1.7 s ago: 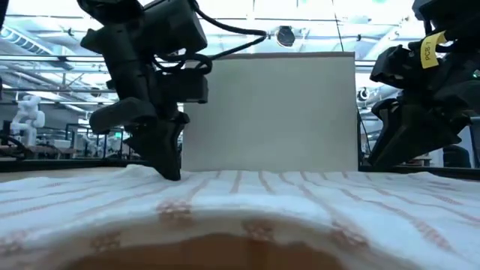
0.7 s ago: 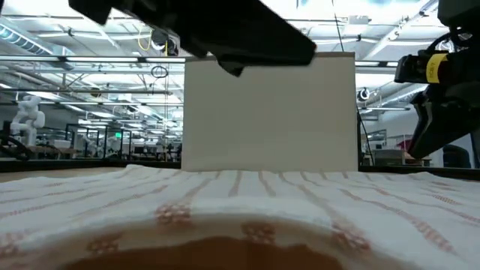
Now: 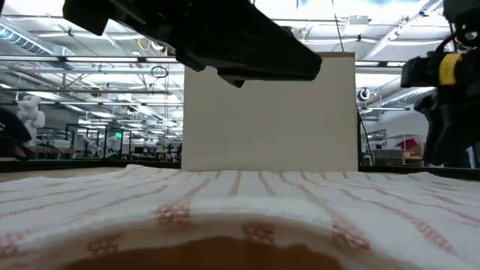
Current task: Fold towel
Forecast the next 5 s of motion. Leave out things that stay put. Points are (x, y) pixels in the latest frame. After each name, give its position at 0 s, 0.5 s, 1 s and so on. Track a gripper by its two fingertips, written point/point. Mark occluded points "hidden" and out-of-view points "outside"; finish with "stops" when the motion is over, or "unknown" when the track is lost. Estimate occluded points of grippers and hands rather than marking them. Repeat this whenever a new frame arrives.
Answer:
white towel with red stripes: (244, 206) (244, 206) (244, 206) (244, 206) (243, 205) (243, 204) (247, 198) (251, 191) (256, 179) (257, 178) (251, 181)
robot's left gripper: (318, 74)/(317, 70) (297, 111)/(296, 109) (312, 93)/(313, 90) (317, 84)/(318, 81) (335, 42)/(336, 35) (348, 2)/outside outside (353, 9)/outside (332, 57)/(345, 42) (339, 48)/(345, 40) (347, 31)/(348, 30)
robot's right gripper: (433, 162)/(427, 160) outside/(475, 147) outside outside outside outside outside (387, 41)/(387, 41) (353, 27)/(353, 27) (354, 36)/(353, 36) (398, 67)/(375, 67)

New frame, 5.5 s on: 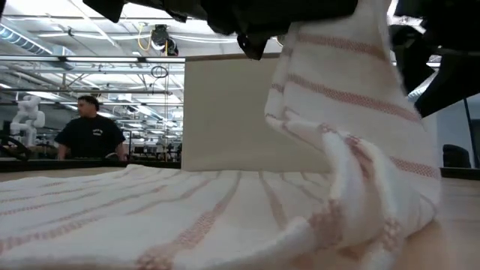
white towel with red stripes: (251, 179) (268, 169) (278, 165) stops
robot's left gripper: (352, 11)/(352, 11) outside outside outside outside outside outside outside outside outside outside
robot's right gripper: (407, 118)/(386, 107) (389, 155)/(373, 148) (387, 180)/(371, 175) (386, 184)/(385, 183) (374, 117)/(374, 117) (392, 128)/(389, 128) (396, 142)/(393, 142) (392, 140)/(387, 139) (392, 139)/(384, 138) (390, 139)/(383, 138) (400, 153)/(383, 151)

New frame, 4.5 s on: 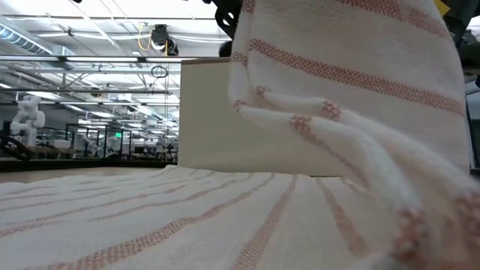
white towel with red stripes: (281, 163) (280, 163) (279, 163) (276, 163) (273, 163) (271, 162) (268, 158) (271, 153) (269, 149) (263, 157) (253, 160)
robot's right gripper: (390, 139)/(383, 138) (400, 153)/(383, 151) (390, 162)/(389, 162) (389, 139)/(381, 138) (393, 186)/(370, 179) (405, 173)/(404, 172) (393, 117)/(391, 117) (406, 128)/(394, 127) (397, 144)/(371, 140) (410, 207)/(381, 198) (400, 189)/(398, 189)

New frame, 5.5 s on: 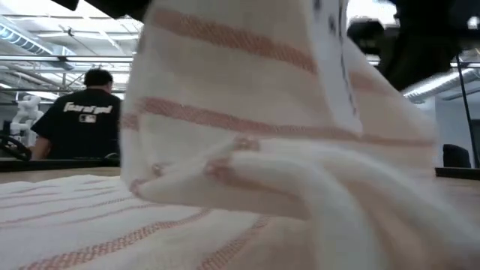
white towel with red stripes: (243, 158) (223, 160) (163, 156) (125, 160) (123, 176) (120, 192) (121, 192) (121, 189) (144, 195) stops
robot's left gripper: outside outside (117, 7)/(116, 6) outside outside outside outside outside outside (103, 90)/(86, 79) (162, 181)/(154, 187)
robot's right gripper: (376, 108)/(376, 108) (312, 47)/(312, 47) (266, 61)/(266, 61) (230, 82)/(230, 82) (212, 122)/(209, 116) (238, 102)/(225, 94) (283, 180)/(258, 172) (314, 204)/(287, 196) (335, 196)/(306, 190) (318, 169)/(287, 164) (299, 146)/(269, 144)

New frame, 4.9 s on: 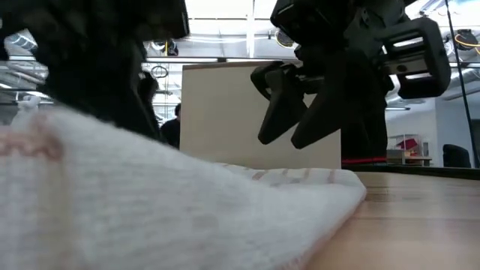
white towel with red stripes: (150, 197) (131, 197) (150, 199) (156, 199) (159, 199) (159, 203) (181, 170) (211, 120) (258, 165) (285, 189) (283, 192)
robot's left gripper: (164, 155)/(157, 157) (142, 192)/(132, 202) (160, 184)/(151, 193) (185, 180)/(182, 187) (233, 162)/(237, 164) (237, 169)/(242, 171) (233, 178)/(238, 182) (219, 184)/(220, 190) (231, 177)/(231, 182) (232, 138)/(226, 145) (237, 82)/(167, 74)
robot's right gripper: (295, 143)/(266, 140) (330, 179)/(298, 174) (353, 195)/(322, 186) (394, 66)/(320, 61) (409, 114)/(315, 90) (319, 243)/(230, 164) (232, 222)/(228, 216) outside outside (400, 84)/(400, 84) (368, 120)/(367, 120)

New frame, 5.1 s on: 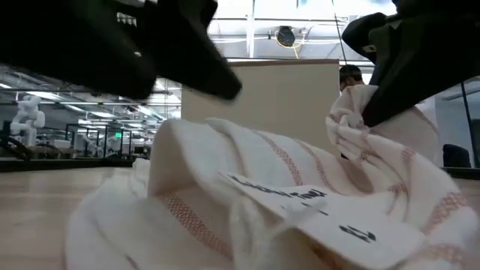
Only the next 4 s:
white towel with red stripes: (281, 192) (281, 196) (302, 192) (330, 161) (291, 141) (252, 120) (228, 153) (223, 164) (223, 165)
robot's left gripper: (241, 86)/(156, 86) (238, 166)/outside (248, 249)/outside (309, 142)/(307, 143) outside outside (200, 43)/(209, 44) (205, 49)/(219, 52) (221, 53)/(233, 56)
robot's right gripper: (364, 120)/(364, 120) (356, 120)/(356, 120) (354, 119)/(354, 119) (394, 123)/(394, 123) outside (331, 12)/(330, 12) (309, 99)/(302, 95) (340, 90)/(322, 89) (309, 134)/(299, 126)

